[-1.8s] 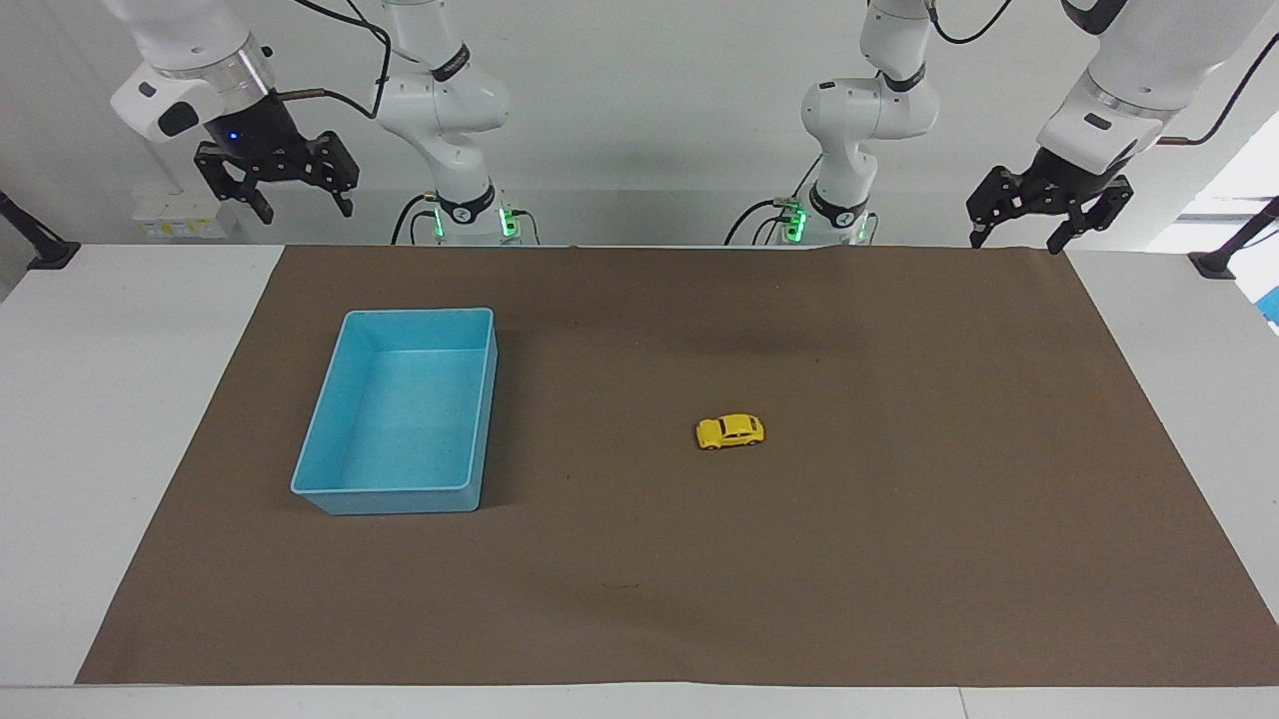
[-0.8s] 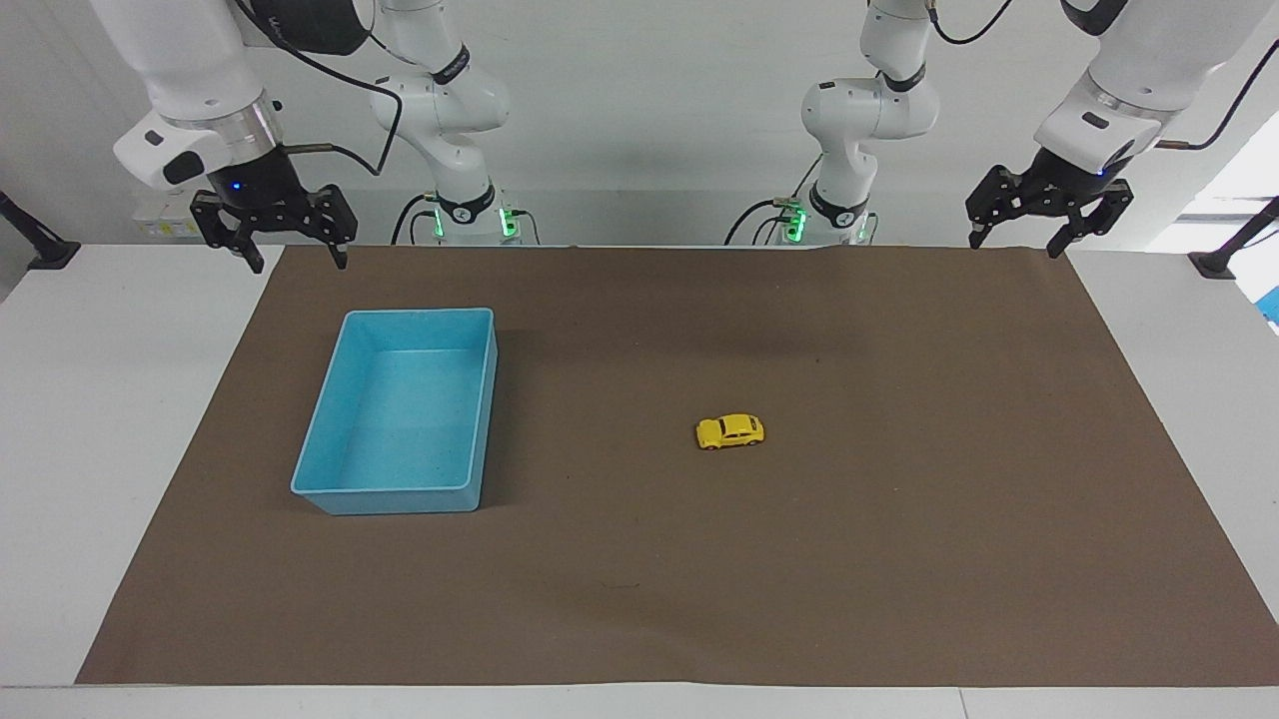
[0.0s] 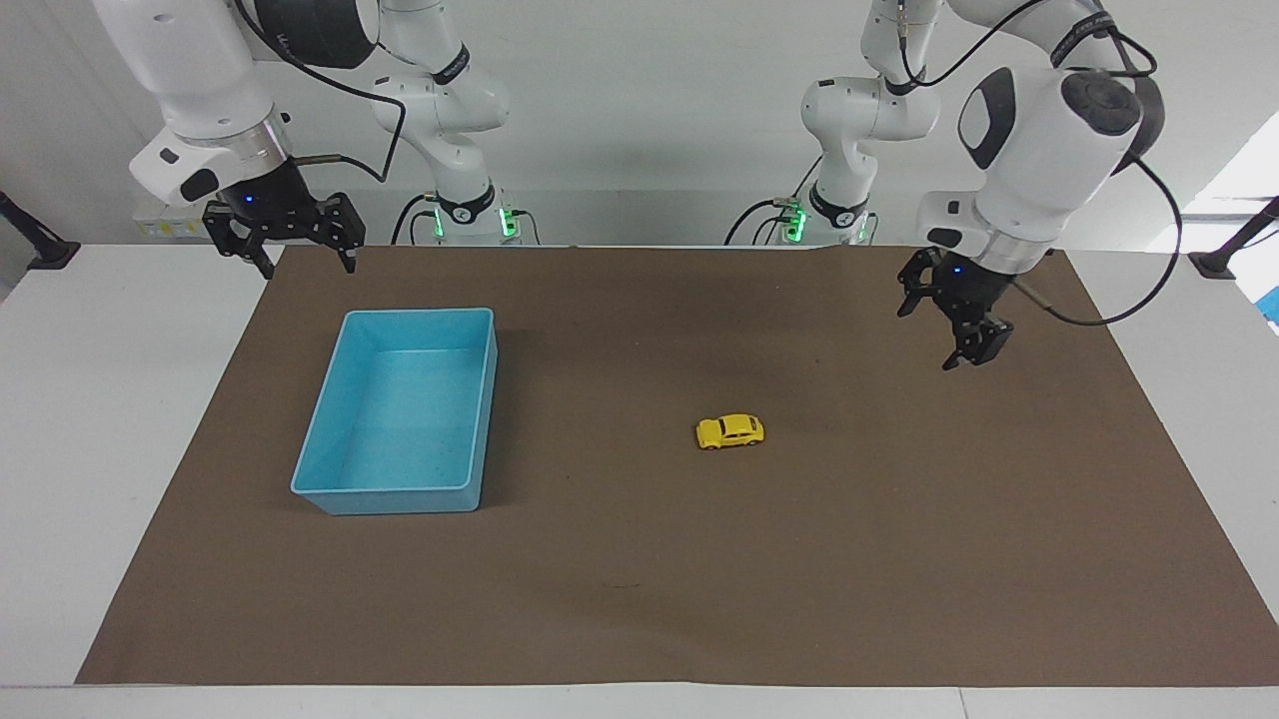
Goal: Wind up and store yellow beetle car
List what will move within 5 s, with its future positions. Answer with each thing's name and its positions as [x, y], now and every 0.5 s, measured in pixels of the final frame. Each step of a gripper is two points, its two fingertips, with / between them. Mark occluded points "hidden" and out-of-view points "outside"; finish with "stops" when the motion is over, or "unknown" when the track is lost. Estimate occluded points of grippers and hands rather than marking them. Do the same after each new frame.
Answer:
yellow beetle toy car: [729, 431] [729, 431] [729, 431] [729, 431] [729, 431] [722, 422] [707, 404] [720, 395] [754, 399] [781, 403] [783, 405]
robot's left gripper: [916, 310]/[961, 358] [830, 365]/[859, 414] [766, 377]/[783, 423] [744, 394]/[760, 438] [721, 403]/[737, 444] [722, 415]/[729, 434] [694, 387]/[699, 406] [714, 383]/[720, 402] [750, 389]/[754, 408] [780, 394]/[784, 413] [786, 394]/[792, 415]

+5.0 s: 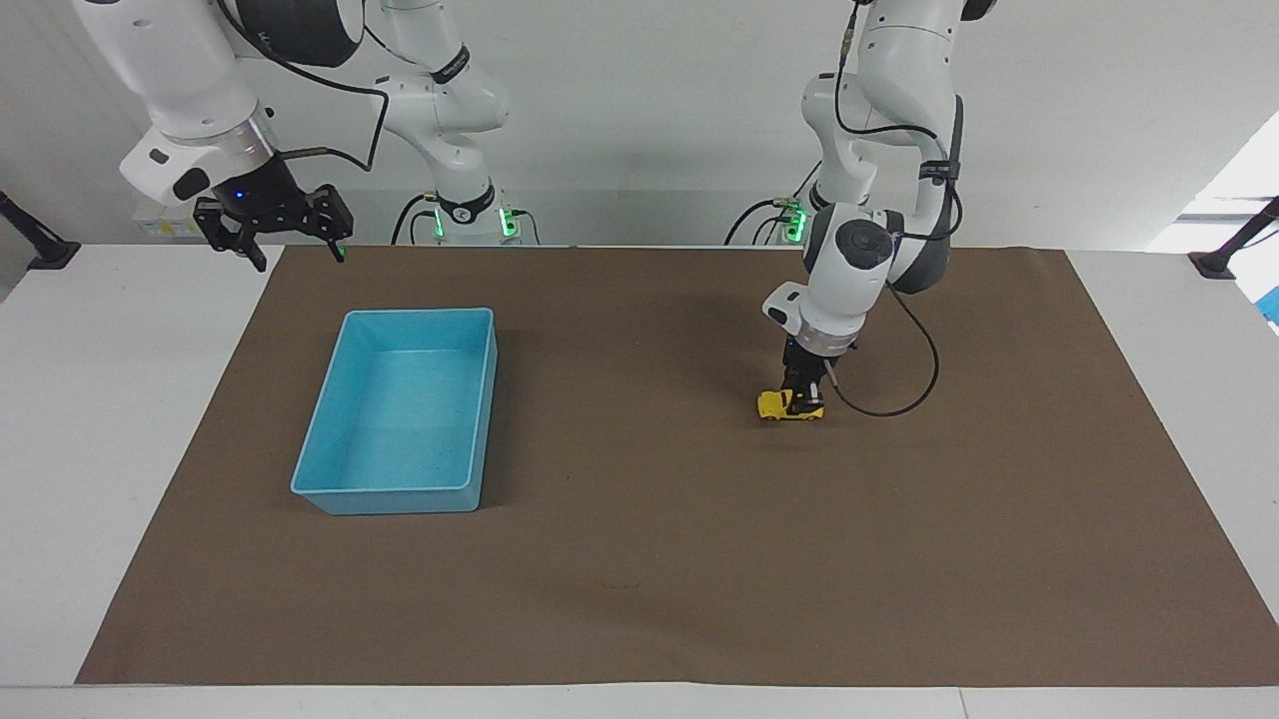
yellow beetle toy car: [789, 405] [692, 403] [591, 401] [530, 399] [524, 399] [524, 399] [524, 399] [524, 399] [524, 399] [522, 399] [493, 387]
robot's left gripper: [786, 395]/[791, 414] [793, 359]/[812, 405] [842, 356]/[894, 394] [903, 335]/[972, 353] [990, 282]/[1062, 290] [996, 231]/[1070, 237] stops
robot's right gripper: [265, 265]/[338, 257] [264, 264]/[338, 256] [279, 267]/[330, 261] [319, 274]/[357, 258] [320, 295]/[371, 250] [435, 372]/[466, 324] [479, 410]/[501, 362] [516, 420]/[531, 375] [533, 415]/[544, 376] [534, 408]/[540, 388] [544, 403]/[553, 383]

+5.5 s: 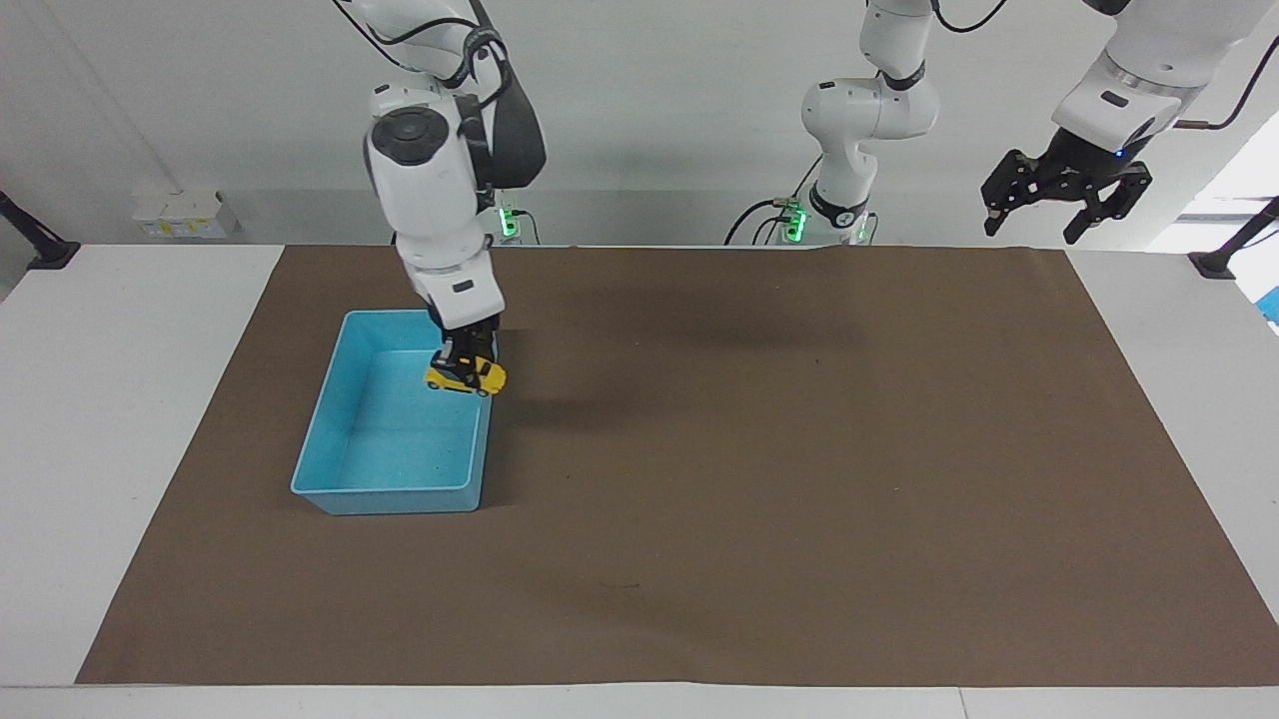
yellow beetle toy car: [466, 375] [376, 368] [406, 384] [414, 392] stops
robot's right gripper: [477, 385]/[489, 363] [386, 376]/[396, 354] [420, 395]/[427, 375] [427, 403]/[433, 384] [422, 412]/[435, 372] [399, 403]/[417, 355] [354, 351]/[394, 305] [340, 281]/[409, 257] [324, 260]/[395, 253] [292, 259]/[361, 253] [297, 291]/[366, 286]

